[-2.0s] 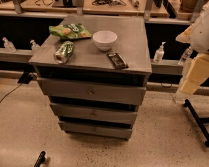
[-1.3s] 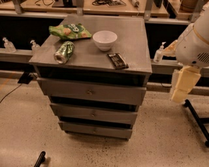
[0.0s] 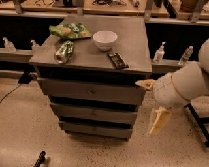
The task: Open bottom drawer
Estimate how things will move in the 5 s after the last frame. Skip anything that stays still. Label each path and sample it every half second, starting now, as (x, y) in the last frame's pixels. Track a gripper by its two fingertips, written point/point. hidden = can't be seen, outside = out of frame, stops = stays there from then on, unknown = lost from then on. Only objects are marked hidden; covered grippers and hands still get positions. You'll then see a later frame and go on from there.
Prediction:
robot gripper with yellow fingers: (136, 83)/(152, 135) (128, 93)/(139, 143) (126, 94)/(130, 143) (118, 89)/(116, 132) (114, 88)/(110, 127) (113, 90)/(111, 128) (108, 103)/(113, 139) (108, 110)/(115, 144) (109, 113)/(115, 146) (112, 117)/(116, 150) (117, 123)/(120, 154)

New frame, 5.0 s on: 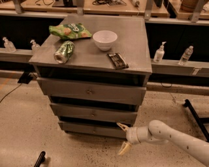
robot gripper with yellow fingers: (117, 123)/(120, 154) (116, 124)/(119, 155) (112, 128)/(115, 157) (109, 132)/(112, 161) (108, 133)/(111, 162) (106, 132)/(109, 160) (105, 129)/(107, 156) (107, 126)/(107, 153) (109, 123)/(107, 150) (106, 123)/(106, 149) (105, 123)/(105, 149)

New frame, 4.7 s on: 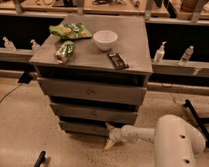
robot gripper with yellow fingers: (105, 122)/(105, 149) (105, 123)/(105, 148) (104, 123)/(105, 147) (103, 124)/(104, 144) (103, 125)/(103, 139) (103, 125)/(103, 137) (103, 126)/(103, 139) (103, 126)/(105, 145) (103, 127)/(104, 148) (103, 129)/(102, 148) (102, 130)/(101, 148)

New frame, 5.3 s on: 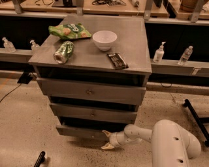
robot gripper with yellow fingers: (102, 131)/(102, 148) (102, 131)/(102, 148) (102, 131)/(103, 151) (103, 131)/(105, 155) (103, 131)/(107, 158) (102, 132)/(106, 157) (101, 134)/(104, 152) (101, 133)/(103, 150) (101, 133)/(103, 149) (104, 128)/(106, 147) (106, 124)/(108, 146)

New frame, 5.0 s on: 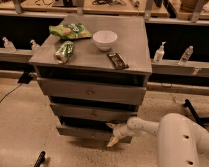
robot gripper with yellow fingers: (106, 124)/(108, 146) (106, 126)/(107, 145) (106, 128)/(106, 145) (105, 129)/(105, 145) (105, 129)/(105, 145) (105, 129)/(106, 147) (105, 129)/(108, 152) (105, 132)/(110, 159) (105, 135)/(109, 161) (104, 134)/(108, 158) (104, 130)/(107, 152)

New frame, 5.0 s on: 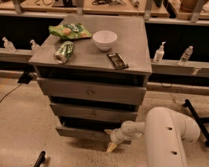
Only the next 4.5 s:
robot gripper with yellow fingers: (104, 130)/(107, 152) (105, 129)/(108, 149) (106, 129)/(107, 148) (106, 130)/(107, 149) (105, 132)/(107, 151) (105, 133)/(107, 154) (104, 134)/(106, 154) (104, 134)/(106, 153) (104, 134)/(105, 150) (104, 134)/(105, 146)

